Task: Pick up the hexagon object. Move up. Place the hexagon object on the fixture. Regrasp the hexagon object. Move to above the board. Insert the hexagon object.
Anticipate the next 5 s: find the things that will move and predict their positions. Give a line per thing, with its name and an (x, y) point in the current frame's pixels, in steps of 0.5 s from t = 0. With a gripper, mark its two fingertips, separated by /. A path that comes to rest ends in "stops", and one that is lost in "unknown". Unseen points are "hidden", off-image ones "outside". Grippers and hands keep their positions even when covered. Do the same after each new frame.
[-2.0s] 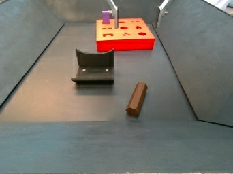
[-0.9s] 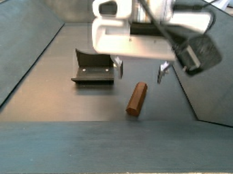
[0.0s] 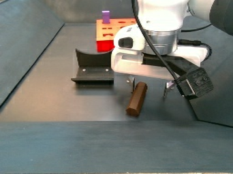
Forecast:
brown hexagonal peg: (137, 99) (137, 99) (146, 103) (146, 103) (147, 99) (149, 87) (153, 72) (154, 50) (143, 35) (123, 29) (107, 26)
gripper: (134, 90)/(162, 95) (135, 91)/(163, 96) (142, 93)/(155, 95) (141, 92)/(154, 94) (141, 90)/(154, 91) (144, 77)/(158, 79) (146, 61)/(162, 62) (151, 38)/(169, 40) (133, 27)/(148, 29) (114, 22)/(129, 23) (101, 20)/(115, 22)

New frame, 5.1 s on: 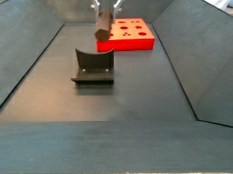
brown hexagonal peg: (104, 26) (90, 27) (91, 28) (92, 34) (94, 46) (94, 58) (94, 62) stops
gripper: (98, 20)/(112, 22) (86, 18)/(101, 19) (86, 16)/(100, 17) (86, 16)/(100, 17) (88, 37)/(100, 36) (88, 49)/(99, 48) (83, 50)/(105, 50) (78, 37)/(105, 36) (74, 17)/(105, 16) (77, 4)/(106, 3) (76, 6)/(106, 4)

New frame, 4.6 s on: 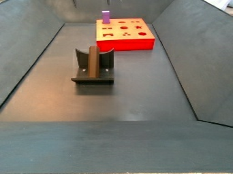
gripper: (77, 4)/(107, 3) (76, 7)/(107, 4) (76, 8)/(107, 5) (76, 7)/(108, 5) (76, 5)/(109, 4) (76, 5)/(109, 2) (78, 13)/(110, 10) (82, 37)/(111, 34) (83, 52)/(110, 50) (83, 59)/(109, 57) (89, 57)/(101, 56)

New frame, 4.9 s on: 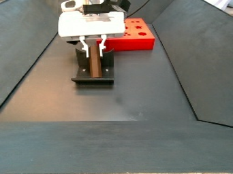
brown hexagonal peg: (95, 61) (93, 46) (91, 30) (90, 9) hidden hidden hidden hidden hidden hidden (146, 5)
gripper: (90, 58)/(102, 57) (88, 46)/(100, 45) (85, 26)/(99, 26) (83, 0)/outside outside outside outside outside outside outside outside

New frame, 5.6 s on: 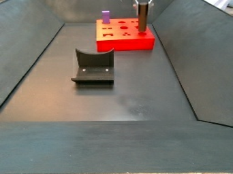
gripper: (138, 14)/(147, 14) (137, 17)/(147, 17) (136, 17)/(146, 17) (135, 17)/(144, 18) (137, 17)/(146, 17) (137, 17)/(147, 17) (137, 16)/(147, 16) (137, 18)/(146, 18) (137, 17)/(146, 16) (137, 17)/(147, 17) (139, 16)/(148, 17)

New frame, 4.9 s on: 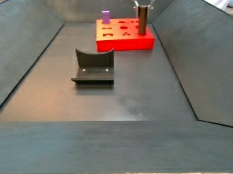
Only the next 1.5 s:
brown hexagonal peg: (143, 20) (140, 22) (140, 25) (141, 27)
gripper: (138, 16)/(147, 17) (138, 16)/(148, 17) (134, 20)/(143, 21) (138, 24)/(146, 25)

